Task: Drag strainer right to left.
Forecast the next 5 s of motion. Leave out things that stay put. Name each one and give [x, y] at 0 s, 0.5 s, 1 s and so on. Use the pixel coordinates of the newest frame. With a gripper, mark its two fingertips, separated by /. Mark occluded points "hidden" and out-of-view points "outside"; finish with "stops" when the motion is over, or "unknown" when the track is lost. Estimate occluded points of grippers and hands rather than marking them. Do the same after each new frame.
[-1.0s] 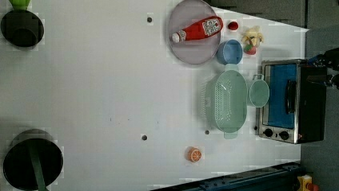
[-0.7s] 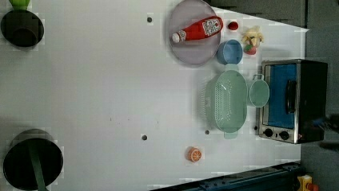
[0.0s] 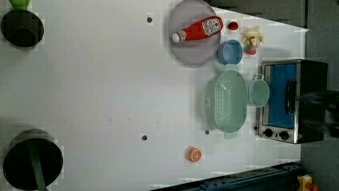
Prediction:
green oval strainer: [227, 101] [227, 101] [227, 101] [227, 101] [222, 102] [209, 103] [194, 105] [177, 105] [159, 106] [142, 105] [126, 107]
black robot gripper: [297, 98]/[302, 122] [229, 102]/[237, 123] [218, 95]/[222, 116] [216, 93]/[218, 114] [209, 92]/[211, 115] [195, 93]/[197, 117] [179, 94]/[181, 119] [159, 94]/[162, 120] [139, 94]/[141, 121] [120, 93]/[121, 121] [107, 95]/[110, 123]

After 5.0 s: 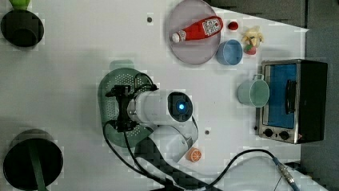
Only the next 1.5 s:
green oval strainer: [125, 107] [133, 107] stops
black robot gripper: [105, 95]/[108, 123] [127, 97]/[132, 125] [215, 72]/[223, 102] outside

